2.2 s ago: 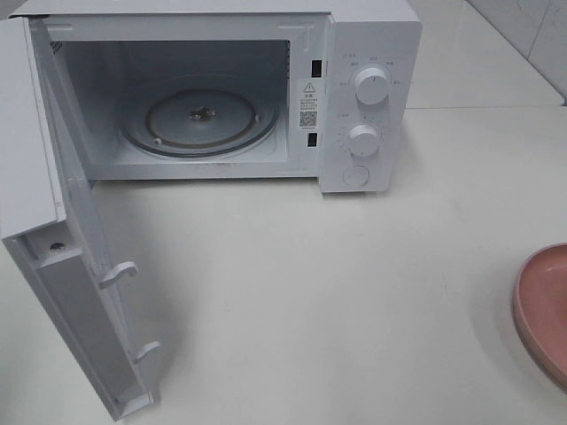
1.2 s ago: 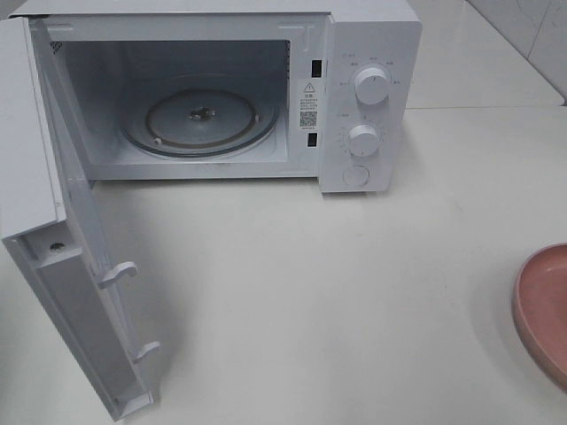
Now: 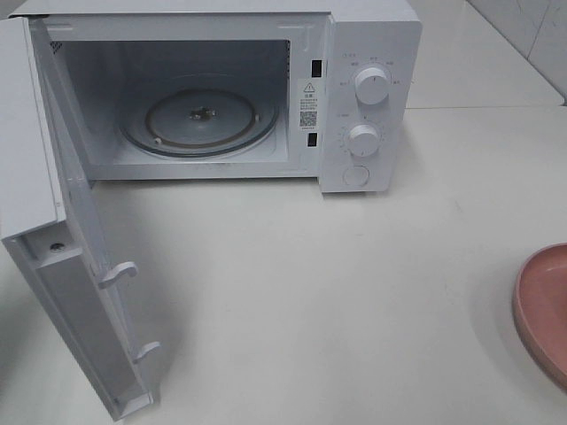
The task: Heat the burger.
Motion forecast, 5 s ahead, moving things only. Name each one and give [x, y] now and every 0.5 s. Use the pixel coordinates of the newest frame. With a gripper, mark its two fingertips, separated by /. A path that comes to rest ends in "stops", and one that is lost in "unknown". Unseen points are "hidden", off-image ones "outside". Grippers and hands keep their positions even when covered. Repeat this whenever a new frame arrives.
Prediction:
white microwave door: [64, 217] [81, 207] [146, 167] [176, 135] [179, 115] [180, 109] stops
left gripper: outside outside [88, 146]/[96, 192] [121, 127]/[131, 167] [170, 112]/[187, 144] [225, 95]/[244, 127] [258, 91]/[278, 123] [254, 113]/[271, 142] [243, 141]/[256, 165] [167, 160]/[177, 201] [74, 177]/[81, 240]

